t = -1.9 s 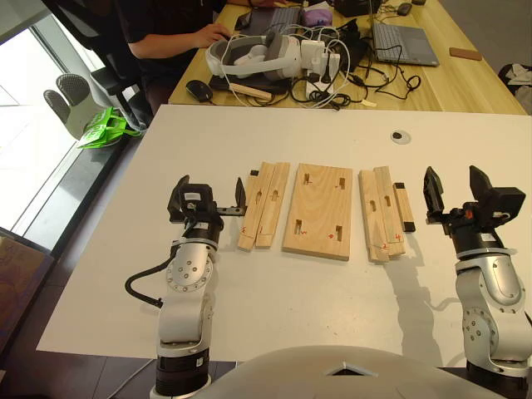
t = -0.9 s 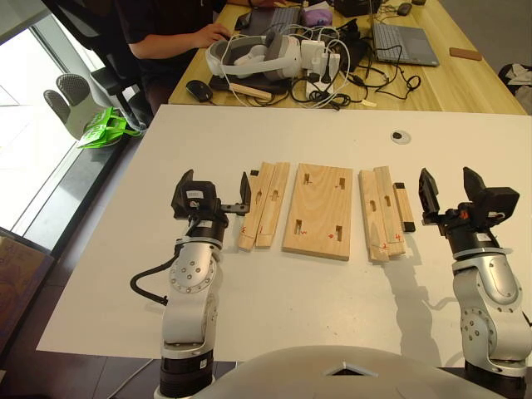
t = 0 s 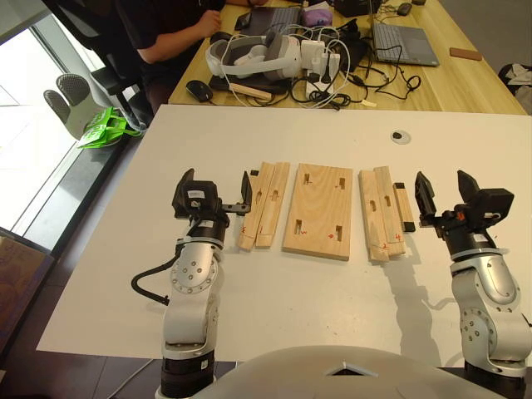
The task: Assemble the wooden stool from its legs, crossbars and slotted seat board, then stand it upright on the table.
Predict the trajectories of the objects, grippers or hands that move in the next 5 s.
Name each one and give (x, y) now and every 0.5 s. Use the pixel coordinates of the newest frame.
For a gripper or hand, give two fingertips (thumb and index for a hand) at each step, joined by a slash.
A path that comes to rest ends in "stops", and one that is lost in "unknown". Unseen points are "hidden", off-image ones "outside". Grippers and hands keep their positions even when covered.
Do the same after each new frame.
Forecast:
wooden crossbar with black ends: (250, 192) (250, 192) (250, 192) (250, 192) (250, 192) (250, 191) (254, 190) (258, 187) (294, 154) (334, 124) (368, 126)
wooden leg marked 3: (256, 206) (256, 206) (257, 206) (259, 206) (264, 208) (272, 211) stops
wooden leg marked 1: (273, 204) (273, 204) (273, 204) (275, 204) (280, 205) (289, 208) stops
left gripper: (193, 169)/(245, 170) (207, 167)/(250, 183) (217, 166)/(253, 190) (220, 164)/(255, 189) (222, 172)/(257, 192) (223, 191)/(258, 201) (234, 186)/(266, 195) (249, 185)/(262, 189) (287, 147)/(301, 158) (328, 112)/(344, 129) (358, 117)/(371, 137)
right gripper: (418, 171)/(459, 170) (415, 171)/(456, 169) (413, 168)/(453, 167) (412, 164)/(451, 162) (410, 162)/(450, 160) (409, 163)/(448, 160) (411, 160)/(452, 158) (413, 155)/(452, 154) (387, 143)/(412, 142) (361, 129)/(374, 129) (358, 113)/(371, 115)
hand on the left: (216, 12)/(220, 16) (218, 11)/(222, 16) (221, 9)/(226, 14) (225, 6)/(232, 12) (228, 4)/(234, 9) (228, 3)/(234, 8) (229, 5)/(237, 12) (228, 3)/(235, 8) (230, 4)/(239, 10) (232, 5)/(243, 11) (226, 1)/(233, 6)
hand on the right: outside outside (219, 4)/(225, 14) (221, 3)/(227, 12) (225, 3)/(230, 11) (230, 3)/(234, 11) (227, 4)/(233, 12) (231, 4)/(234, 12) outside outside outside

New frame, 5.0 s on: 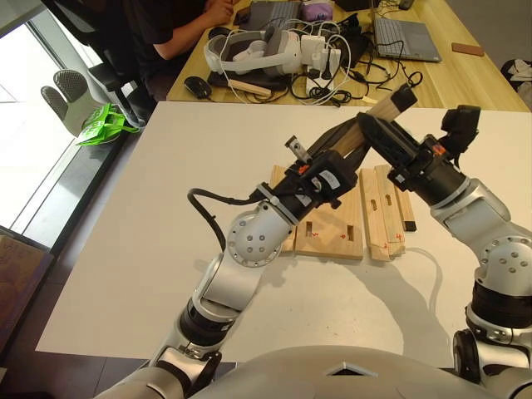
wooden crossbar with black ends: (368, 126) (366, 128) (365, 140) (391, 130) (433, 118) (433, 154) (429, 175) (418, 185) (416, 180) (428, 185) (440, 190)
wooden crossbar with black ends: (404, 207) (404, 207) (404, 207) (404, 207) (404, 207) (404, 207) (404, 207) (404, 207) (405, 206) (420, 208) (435, 209)
wooden leg marked 4: (389, 209) (389, 209) (389, 209) (389, 209) (389, 209) (389, 209) (389, 209) (389, 209) (391, 209) (408, 212) (423, 215)
left gripper: (358, 116)/(372, 137) (357, 119)/(371, 140) (344, 127)/(362, 158) (332, 137)/(352, 171) (316, 141)/(340, 169) (296, 134)/(327, 155) (284, 129)/(319, 146) (281, 127)/(317, 144) (283, 128)/(318, 145) (280, 122)/(315, 140) (277, 116)/(312, 136)
right gripper: (357, 114)/(370, 116) (372, 106)/(387, 108) (369, 120)/(384, 121) (401, 112)/(414, 112) (449, 102)/(461, 104) (447, 141)/(457, 141) (440, 163)/(449, 162) (427, 172)/(436, 170) (424, 167)/(433, 165) (433, 178)/(441, 175) (441, 188)/(450, 184)
hand on the left: (226, 1)/(232, 6) (232, 5)/(243, 12) (229, 3)/(238, 10) (228, 3)/(235, 10) (229, 3)/(237, 11) (229, 3)/(236, 10) (229, 3)/(236, 10) (229, 3)/(236, 10) (229, 3)/(238, 12) (228, 4)/(235, 12) (226, 5)/(233, 12)

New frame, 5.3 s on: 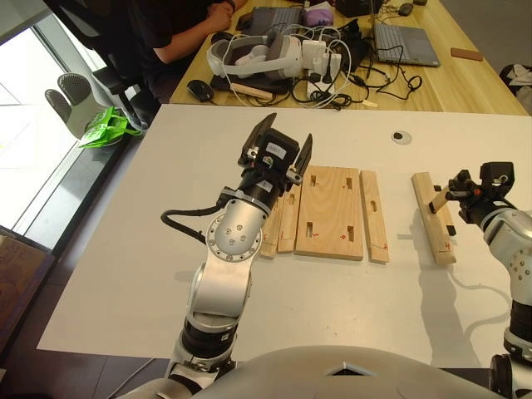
wooden crossbar with black ends: (447, 194) (452, 192) (453, 188) (452, 188) (452, 188) (453, 187) (454, 187) (454, 188) (453, 184) (453, 184) (407, 197)
wooden leg marked 4: (433, 217) (438, 217) (439, 214) (439, 214) (439, 214) (439, 214) (439, 214) (439, 214) (438, 209) (438, 208) (429, 206)
right gripper: (446, 195)/(455, 190) (456, 151)/(471, 147) (465, 92)/(486, 91) (469, 127)/(488, 126) (472, 162)/(490, 161) (494, 97)/(514, 98) (495, 46)/(518, 47) (480, 111)/(500, 112) (481, 135)/(497, 139) (506, 138)/(523, 142) (427, 163)/(440, 163)

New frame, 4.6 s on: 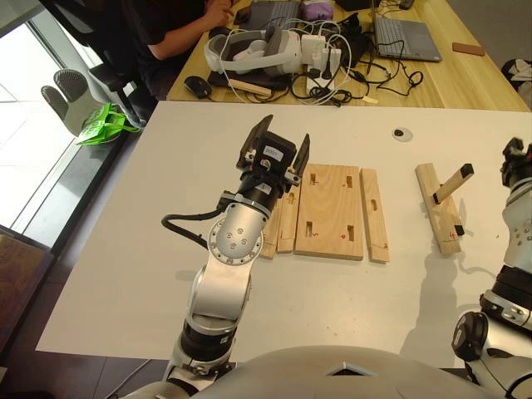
wooden crossbar with black ends: (453, 184) (396, 200) (396, 200) (395, 201) (396, 202) (396, 203) (391, 195) (391, 94) (381, 43) (348, 38) (318, 67)
wooden leg marked 4: (438, 208) (426, 205) (426, 205) (426, 205) (426, 206) (426, 205) (421, 198) (421, 108) (400, 74) (369, 71) (357, 78)
left gripper: (272, 115)/(308, 134) (272, 116)/(308, 135) (275, 114)/(312, 134) (278, 113)/(315, 133) (278, 114)/(315, 133) (280, 113)/(316, 133) (281, 113)/(317, 133) (266, 94)/(307, 109) (280, 109)/(322, 115) (283, 119)/(327, 124) (278, 122)/(320, 132)
right gripper: (511, 140)/(529, 145) (407, 169)/(418, 167) (418, 164)/(430, 164) (424, 165)/(437, 167) (409, 157)/(426, 161) (405, 177)/(425, 177) (408, 173)/(421, 172) (434, 75)/(444, 74) (431, 37)/(440, 38) (402, 31)/(413, 34) (383, 40)/(395, 43)

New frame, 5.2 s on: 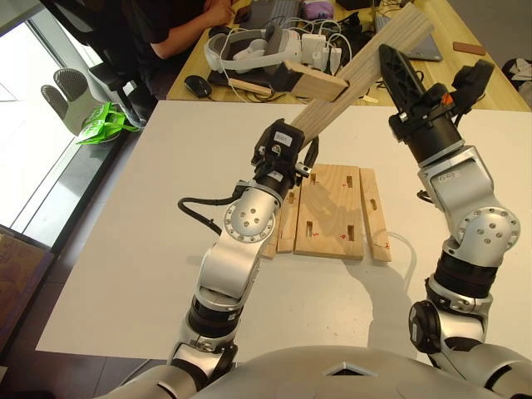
wooden crossbar with black ends: (310, 83) (283, 121) (283, 131) (292, 116) (382, 104) (359, 149) (335, 179) (322, 186) (325, 203) (319, 235) (313, 259)
wooden leg marked 4: (358, 81) (333, 102) (334, 105) (342, 103) (426, 110) (406, 143) (383, 168) (369, 173) (370, 184) (357, 220) (346, 246)
left gripper: (276, 124)/(317, 136) (278, 129)/(322, 133) (278, 130)/(323, 135) (278, 130)/(323, 136) (245, 132)/(282, 139) (244, 103)/(289, 109) (237, 86)/(288, 93) (223, 92)/(274, 97) (210, 98)/(263, 101) (204, 99)/(256, 100) (200, 101)/(251, 100)
right gripper: (382, 46)/(393, 49) (343, 75)/(356, 77) (339, 85)/(353, 86) (350, 81)/(364, 85) (446, 85)/(458, 87) (414, 120)/(430, 124) (384, 145)/(404, 148) (372, 149)/(392, 150) (370, 159)/(390, 158) (359, 190)/(374, 187) (347, 212)/(360, 208)

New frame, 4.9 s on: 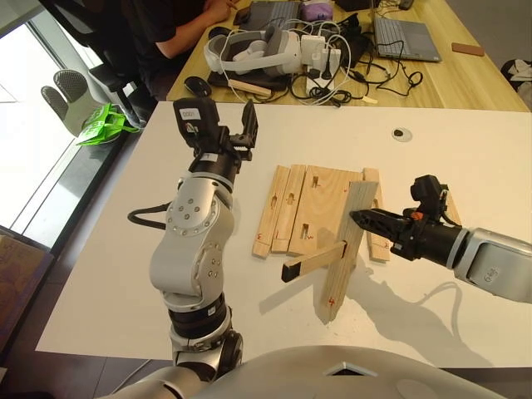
wooden crossbar with black ends: (314, 261) (310, 252) (305, 244) (311, 218) (318, 172) (337, 169) (332, 166) (332, 168) (341, 163) (355, 134) (370, 105)
wooden leg marked 4: (347, 249) (341, 234) (335, 219) (338, 186) (354, 140) (374, 149) (367, 145) (366, 147) (377, 145) (398, 121) (419, 97)
slotted wooden seat board: (327, 214) (329, 212) (330, 210) (337, 189) (336, 180) (335, 181) (332, 183) (331, 190) (333, 200) (336, 209) (338, 218)
wooden leg marked 2: (376, 214) (375, 214) (375, 214) (382, 214) (386, 210) stops
left gripper: (199, 101)/(251, 100) (201, 104)/(252, 103) (203, 108)/(253, 106) (205, 111)/(255, 110) (217, 110)/(268, 110) (237, 102)/(286, 105) (243, 103)/(291, 107) (247, 104)/(294, 108) (244, 105)/(292, 108) (237, 105)/(286, 108) (230, 105)/(280, 107)
right gripper: (350, 214)/(362, 210) (337, 203)/(351, 197) (325, 191)/(341, 184) (325, 164)/(343, 156) (344, 115)/(365, 109) (367, 122)/(385, 118) (362, 118)/(380, 116) (361, 120)/(380, 118) (377, 117)/(395, 117) (405, 94)/(423, 97) (433, 71)/(451, 77)

